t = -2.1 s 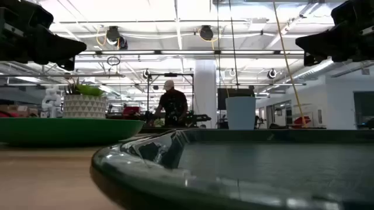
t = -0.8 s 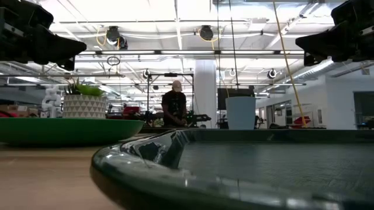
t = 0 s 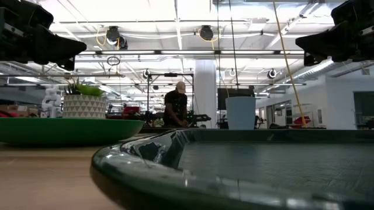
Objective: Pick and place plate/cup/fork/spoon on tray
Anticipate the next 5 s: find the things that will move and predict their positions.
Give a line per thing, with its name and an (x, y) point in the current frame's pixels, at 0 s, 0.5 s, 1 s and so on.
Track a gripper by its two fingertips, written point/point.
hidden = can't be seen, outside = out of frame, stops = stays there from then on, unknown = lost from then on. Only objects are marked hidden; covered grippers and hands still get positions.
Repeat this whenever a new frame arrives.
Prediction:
robot's left gripper: (85, 46)/(84, 46) (85, 46)/(84, 46) (86, 47)/(84, 46) (86, 47)/(84, 46) outside outside outside outside outside outside outside
robot's right gripper: (299, 38)/(299, 38) (299, 38)/(299, 38) (299, 38)/(299, 38) (299, 38)/(299, 38) (299, 37)/(299, 37) (299, 30)/(299, 30) (300, 22)/(300, 22) (300, 23)/(300, 23) (299, 22)/(299, 22) outside outside

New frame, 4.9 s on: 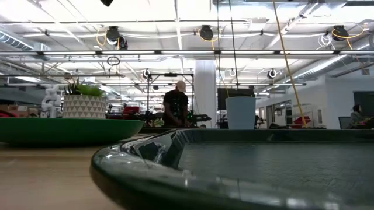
light blue cup: (241, 114) (241, 114) (241, 114) (243, 114) (254, 107) (292, 77) (353, 62) (371, 74) (373, 88) hidden hidden
robot's right gripper: outside (231, 41)/(232, 42) (232, 82)/(233, 81) (239, 95)/(240, 93) (253, 94)/(253, 94) (288, 54)/(288, 54) (346, 40)/(346, 40) (373, 61)/(373, 61) outside outside outside

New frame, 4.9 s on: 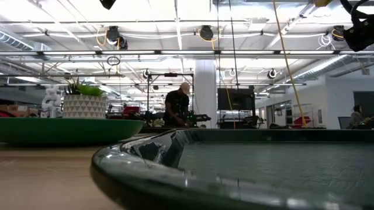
green plate: (63, 132) (63, 132) (63, 132) (63, 132) (63, 132) (63, 132) (63, 132) (63, 132) (63, 132) (67, 126) (96, 84)
robot's left gripper: outside outside (127, 42)/(114, 35) (93, 83)/(66, 77) (83, 89)/(59, 85) (82, 90)/(63, 86) (84, 90)/(68, 85) (70, 110)/(48, 114) (51, 124)/(34, 128) (31, 140)/(26, 142) (63, 59)/(62, 59)
robot's right gripper: outside outside (357, 71)/(361, 73) (347, 65)/(348, 68) (322, 61)/(322, 66) (344, 96)/(344, 96) (303, 70)/(303, 71) outside outside outside outside

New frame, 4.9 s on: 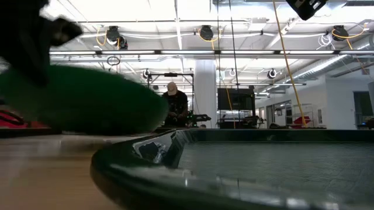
green plate: (82, 100) (152, 20) (243, 28) (333, 35) (354, 72) (371, 105) (373, 121) (373, 127) stops
robot's left gripper: (49, 86)/(48, 86) outside outside outside outside outside outside outside (217, 35)/(216, 33) (167, 70)/(167, 74) (139, 107)/(142, 110)

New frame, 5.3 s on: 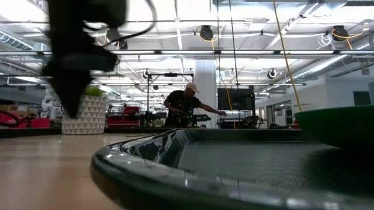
fork with red handle: hidden hidden hidden hidden hidden hidden hidden hidden (20, 135) (90, 65) (176, 10)
robot's left gripper: (73, 120)/(77, 121) outside outside outside outside outside outside outside (20, 141)/(24, 141) (111, 70)/(114, 68) outside

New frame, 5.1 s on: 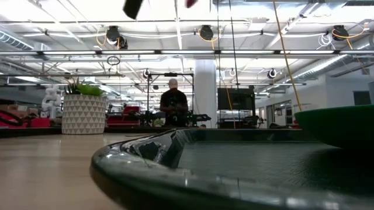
fork with red handle: (194, 0) hidden hidden hidden (212, 1) hidden hidden hidden hidden hidden hidden
robot's right gripper: outside outside outside/(222, 1) outside outside outside outside outside outside outside outside

